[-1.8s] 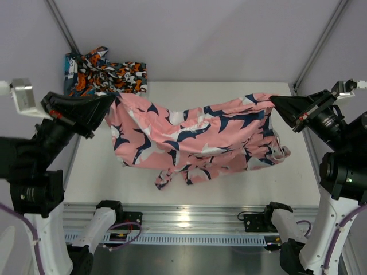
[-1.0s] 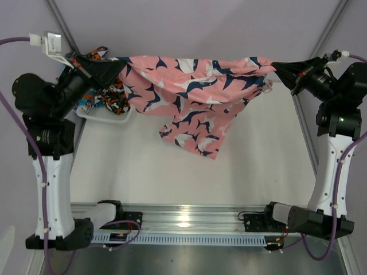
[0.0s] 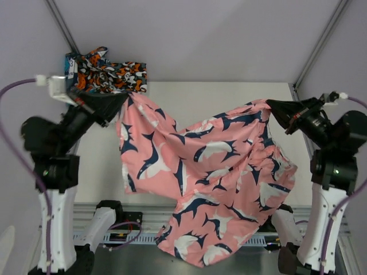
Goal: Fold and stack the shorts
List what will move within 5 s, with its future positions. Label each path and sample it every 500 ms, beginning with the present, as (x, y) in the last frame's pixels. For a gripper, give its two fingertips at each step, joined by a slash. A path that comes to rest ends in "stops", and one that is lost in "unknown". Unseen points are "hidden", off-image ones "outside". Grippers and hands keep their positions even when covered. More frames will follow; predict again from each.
pink shark-print shorts: (205, 174) (212, 161) (219, 138) (221, 127) (221, 127) (221, 127) (221, 127) (220, 128) (219, 129) (217, 136) (216, 143)
robot's left gripper: (127, 92)/(127, 92) (152, 114)/(152, 114) (153, 90)/(164, 83) (152, 94)/(166, 87) (199, 127)/(217, 134) (218, 148)/(234, 160) (227, 152)/(242, 166) (229, 159)/(242, 174) (234, 175)/(242, 187) (230, 181)/(234, 188) (225, 193)/(225, 193)
robot's right gripper: (267, 101)/(267, 101) (253, 107)/(253, 107) (247, 62)/(246, 77) (246, 80)/(252, 95) (265, 108)/(273, 115) (265, 111)/(274, 117) (262, 113)/(265, 115) (265, 117)/(265, 117) (265, 121)/(265, 121) (265, 121)/(265, 121) (268, 127)/(268, 127)

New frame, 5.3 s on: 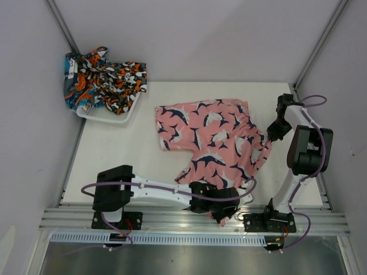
pink shark-print shorts: (216, 148) (223, 162) (218, 149) (215, 144) (214, 136) (214, 128) (212, 119) (210, 116) stops
robot's left gripper: (226, 215)/(226, 215) (227, 234)/(227, 234) (205, 166)/(205, 166) (189, 121)/(189, 121) (183, 109)/(183, 109) (176, 102)/(176, 102) (175, 91)/(175, 91) (157, 91)/(170, 96) (149, 92)/(168, 95) (166, 114)/(184, 116) (180, 115)/(198, 119)
robot's right gripper: (272, 141)/(272, 141) (284, 146)/(284, 146) (283, 140)/(283, 140) (279, 125)/(279, 125) (273, 110)/(273, 110) (263, 103)/(263, 103) (260, 94)/(260, 94) (244, 78)/(249, 92) (248, 78)/(254, 89) (242, 98)/(246, 107) (240, 107)/(245, 116)

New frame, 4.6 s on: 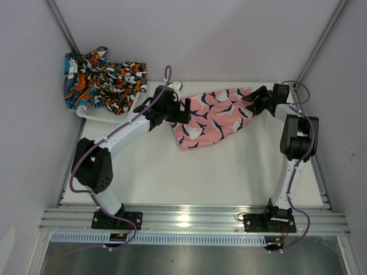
pink shark-print shorts: (210, 116) (208, 119) (207, 121) (207, 121) (207, 121) (205, 120) (196, 123) (184, 130) (182, 134) stops
robot's left gripper: (172, 115)/(190, 118) (183, 114)/(200, 118) (185, 114)/(202, 119) (196, 108)/(213, 113) (201, 116)/(218, 122) (194, 118)/(211, 125) (191, 127)/(207, 134) (207, 150)/(217, 167) (215, 147)/(224, 165) (225, 156)/(226, 159) (226, 157)/(226, 157)
robot's right gripper: (242, 99)/(246, 107) (240, 110)/(244, 118) (233, 111)/(242, 124) (257, 112)/(264, 125) (252, 114)/(259, 128) (252, 110)/(255, 118) (249, 122)/(249, 122) (233, 143)/(233, 143) (231, 152)/(231, 152) (230, 152)/(230, 152) (229, 151)/(238, 165)

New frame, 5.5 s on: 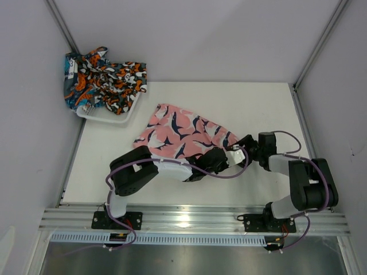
pink shark-print shorts: (182, 135) (189, 138) (199, 145) (204, 150) (204, 149) (204, 147) (203, 145) (203, 144) (200, 144) (197, 145) (196, 146)
robot's left gripper: (226, 160)/(226, 160) (223, 159)/(228, 171) (192, 127)/(204, 134) (210, 134)/(216, 136) (218, 137)/(222, 137) (219, 133)/(224, 133) (198, 125)/(206, 124) (167, 142)/(176, 139) (168, 146)/(172, 144) (170, 147)/(172, 146) (171, 148)/(173, 147)
robot's right gripper: (226, 148)/(231, 159) (233, 149)/(233, 150) (249, 150)/(249, 150) (251, 151)/(251, 151) (251, 145)/(251, 145) (237, 135)/(238, 135) (241, 132)/(241, 132) (240, 128)/(240, 128) (230, 123)/(231, 123) (206, 127)/(206, 127) (193, 136)/(193, 136)

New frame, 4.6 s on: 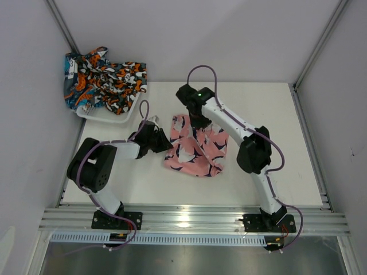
pink shark-print shorts: (196, 146) (195, 146) (195, 146) (195, 147) (196, 147) (196, 147) (196, 147) (197, 147) (197, 147) (196, 147) (211, 138)
robot's left gripper: (170, 148)/(173, 147) (171, 148)/(174, 148) (172, 149)/(174, 148) (171, 150)/(173, 149) (161, 146)/(167, 145) (191, 140)/(196, 140) (195, 154)/(199, 154) (193, 153)/(199, 153) (183, 153)/(190, 153) (180, 155)/(188, 155) (179, 155)/(186, 155)
robot's right gripper: (202, 129)/(202, 129) (191, 137)/(191, 137) (184, 137)/(185, 137) (170, 140)/(186, 135) (198, 129)/(198, 129) (194, 124)/(194, 124) (192, 133)/(192, 133) (197, 116)/(205, 120) (217, 122)/(228, 125) (214, 126)/(220, 129) (219, 128)/(219, 128)

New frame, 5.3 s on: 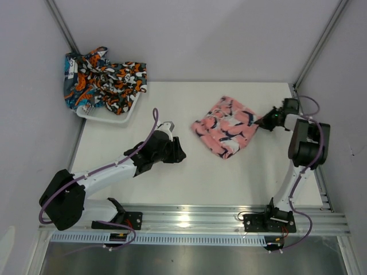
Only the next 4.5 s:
pink shark-print shorts: (227, 127) (249, 116) (250, 116) (253, 116) (257, 115) (265, 108) (274, 102) stops
robot's left gripper: (178, 155)/(185, 156) (177, 154)/(185, 154) (176, 155)/(184, 155) (175, 154)/(183, 154) (174, 154)/(182, 154) (174, 154)/(182, 155) (174, 156)/(182, 157) (174, 157)/(182, 158) (141, 127)/(159, 122) (101, 103)/(112, 87)
robot's right gripper: (255, 123)/(255, 123) (275, 114)/(284, 130) (242, 113)/(259, 121) (220, 127)/(238, 127) (229, 130)/(238, 128) (241, 127)/(242, 126) (255, 114)/(256, 114) (246, 106)/(260, 104) (231, 94)/(250, 95) (219, 117)/(236, 118)

